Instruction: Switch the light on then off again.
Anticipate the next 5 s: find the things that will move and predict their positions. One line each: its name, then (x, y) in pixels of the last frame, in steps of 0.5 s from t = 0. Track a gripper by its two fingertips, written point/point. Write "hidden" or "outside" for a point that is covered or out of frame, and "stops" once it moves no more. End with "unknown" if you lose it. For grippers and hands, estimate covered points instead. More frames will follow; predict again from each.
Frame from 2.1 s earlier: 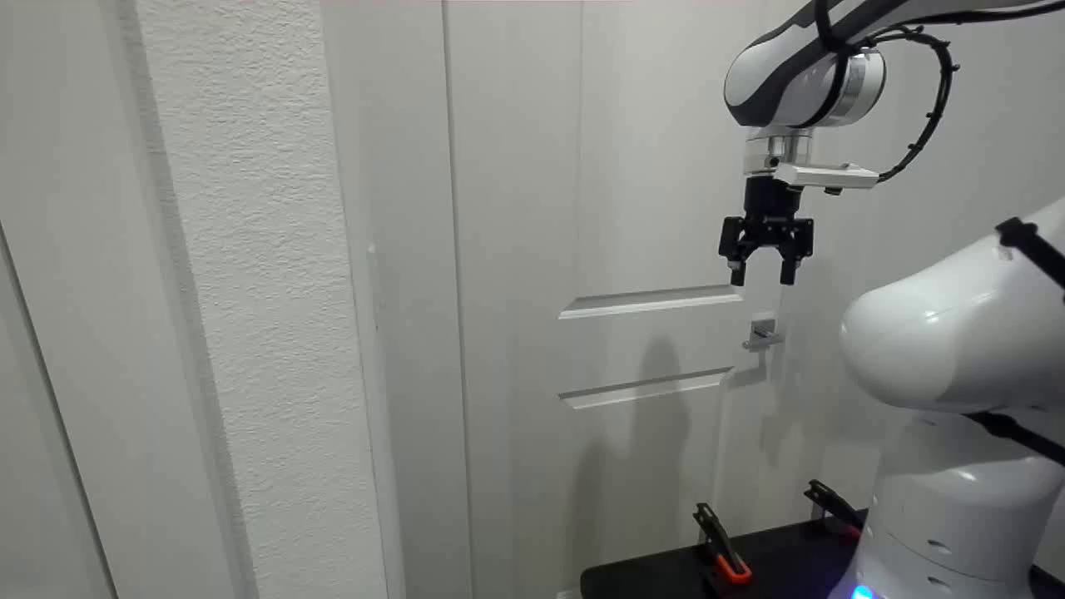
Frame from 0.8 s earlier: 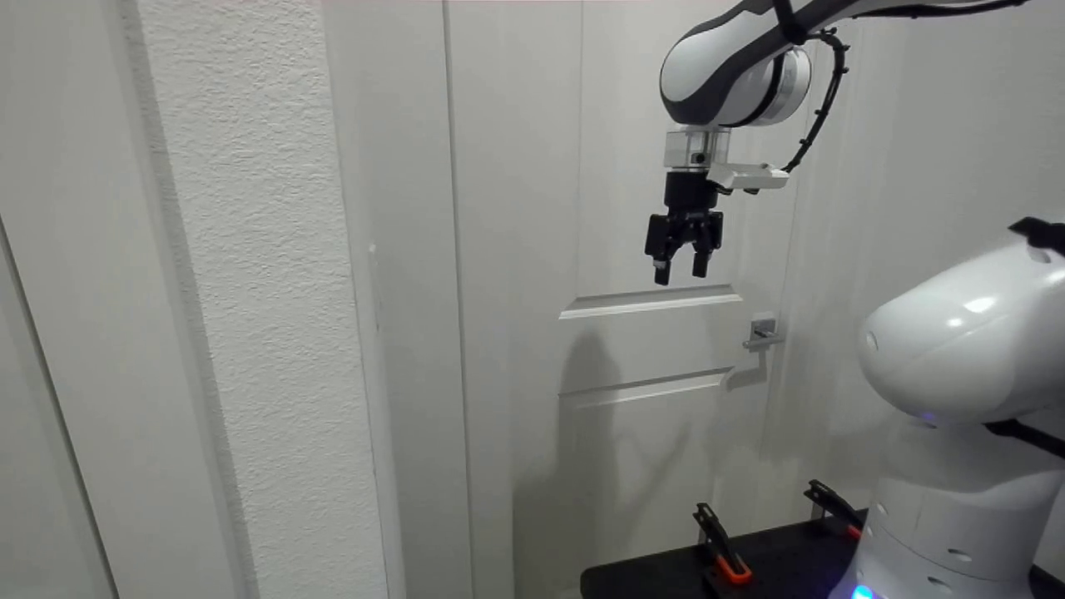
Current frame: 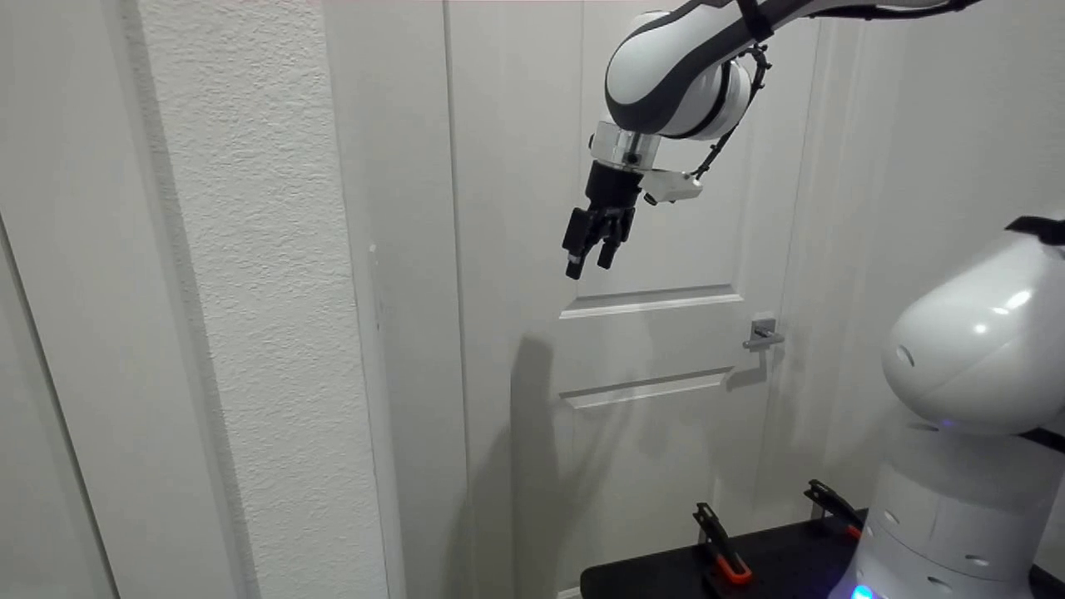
gripper: (600, 267)/(573, 277) (546, 274)/(520, 282) (500, 274)/(476, 283) (462, 270)/(438, 282) (430, 274)/(412, 285) (409, 281)/(405, 285) (397, 291)/(397, 292) (390, 292)/(389, 292) (388, 296)/(388, 296) (392, 304)/(392, 305) (433, 316)/(433, 316)

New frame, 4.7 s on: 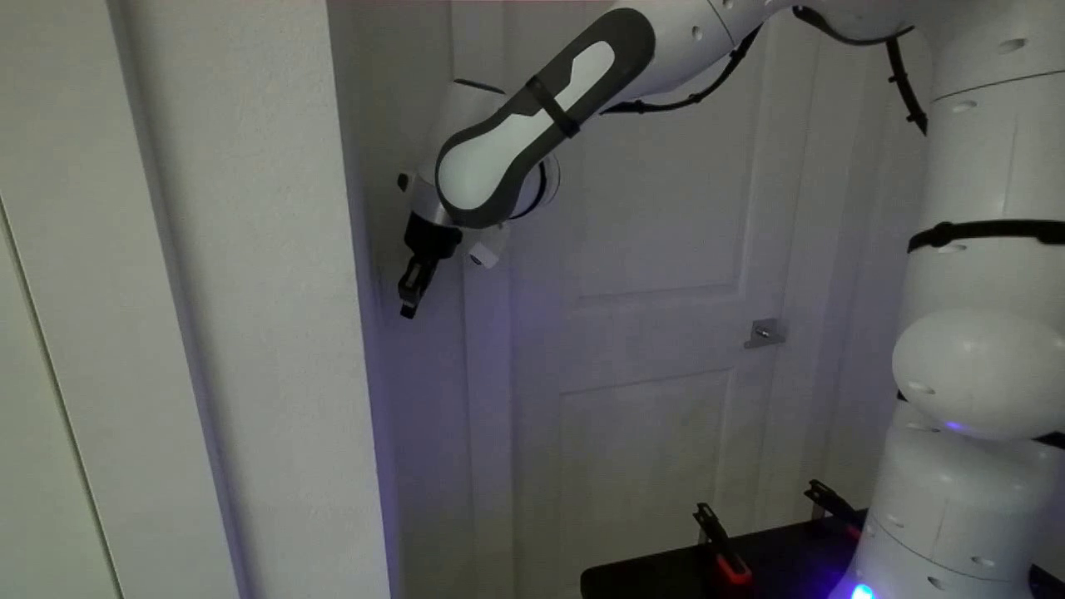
gripper: (406, 314)/(406, 314) (452, 313)/(452, 314) (474, 306)/(470, 315) (482, 295)/(473, 315) (482, 296)/(473, 316) (482, 296)/(473, 317) (466, 283)/(459, 306) (470, 252)/(456, 283) (461, 252)/(443, 280) (445, 257)/(438, 266) (433, 264)/(432, 264)

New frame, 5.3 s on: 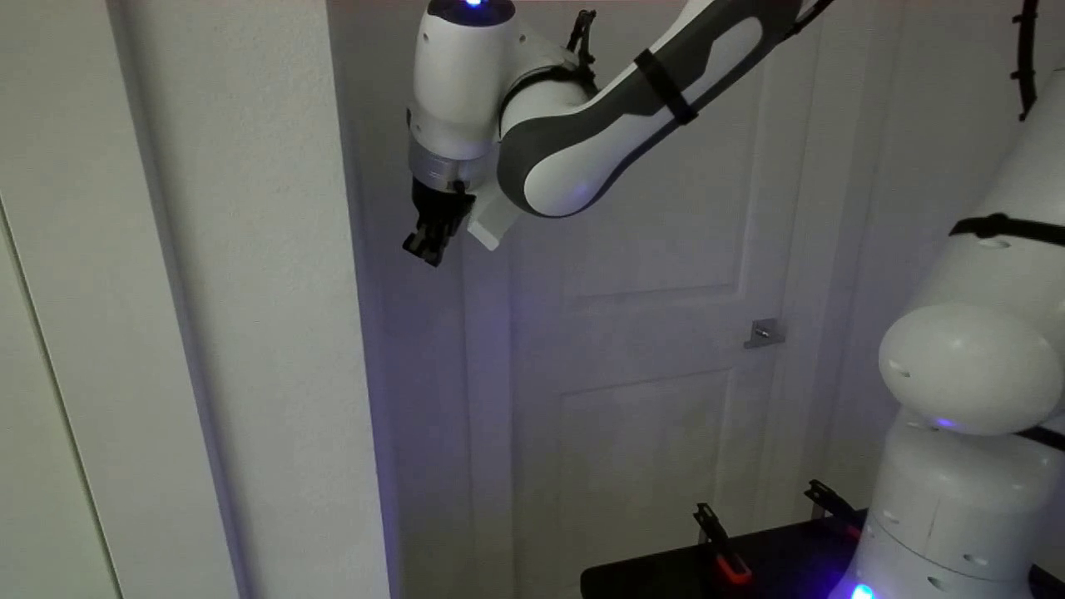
gripper: (430, 261)/(430, 261) (420, 268)/(419, 268) (401, 267)/(401, 268) (394, 271)/(394, 271) (391, 274)/(391, 274) (384, 264)/(384, 264) (385, 280)/(384, 280) (385, 279)/(385, 280) (384, 278)/(383, 278) (384, 294)/(384, 294) (400, 333)/(400, 334)

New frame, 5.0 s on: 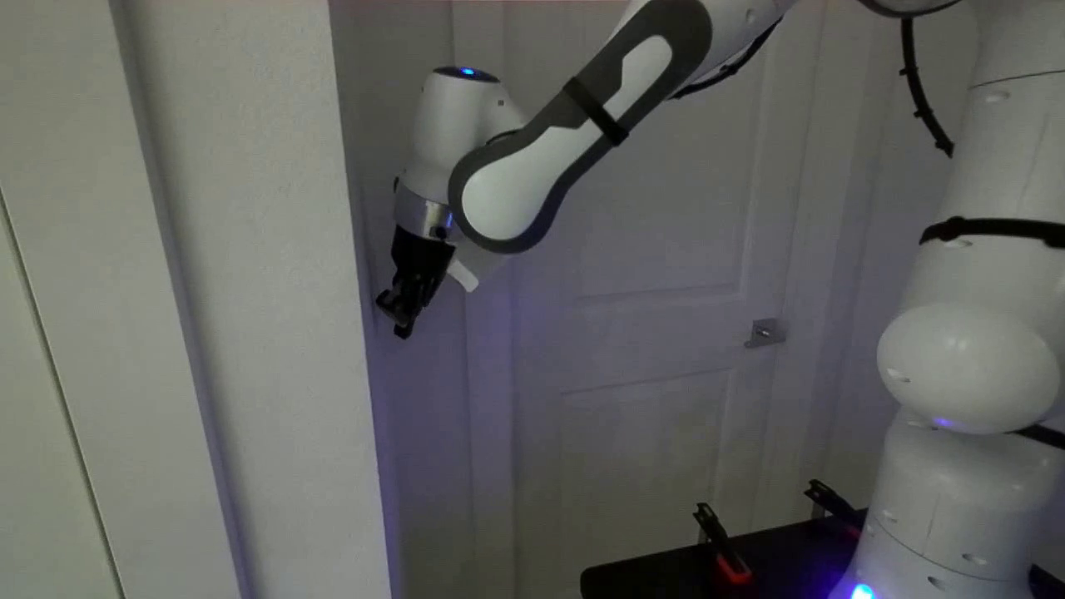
gripper: (400, 333)/(400, 334) (464, 274)/(464, 275) (456, 244)/(456, 245) (432, 255)/(432, 255) (422, 254)/(421, 254) (415, 260)/(415, 261) (404, 260)/(403, 260) (388, 266)/(387, 266) (385, 269)/(385, 269) (394, 278)/(394, 278) (408, 255)/(408, 255)

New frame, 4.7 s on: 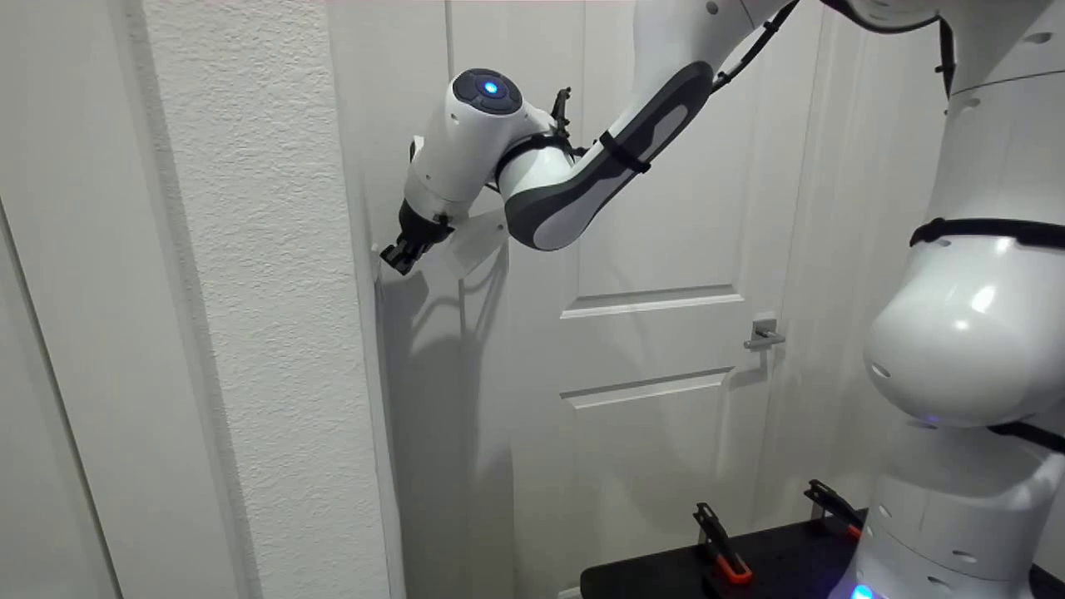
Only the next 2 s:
gripper: (400, 268)/(400, 268) (408, 263)/(408, 263) (433, 256)/(427, 263) (467, 229)/(457, 248) (470, 226)/(462, 244)

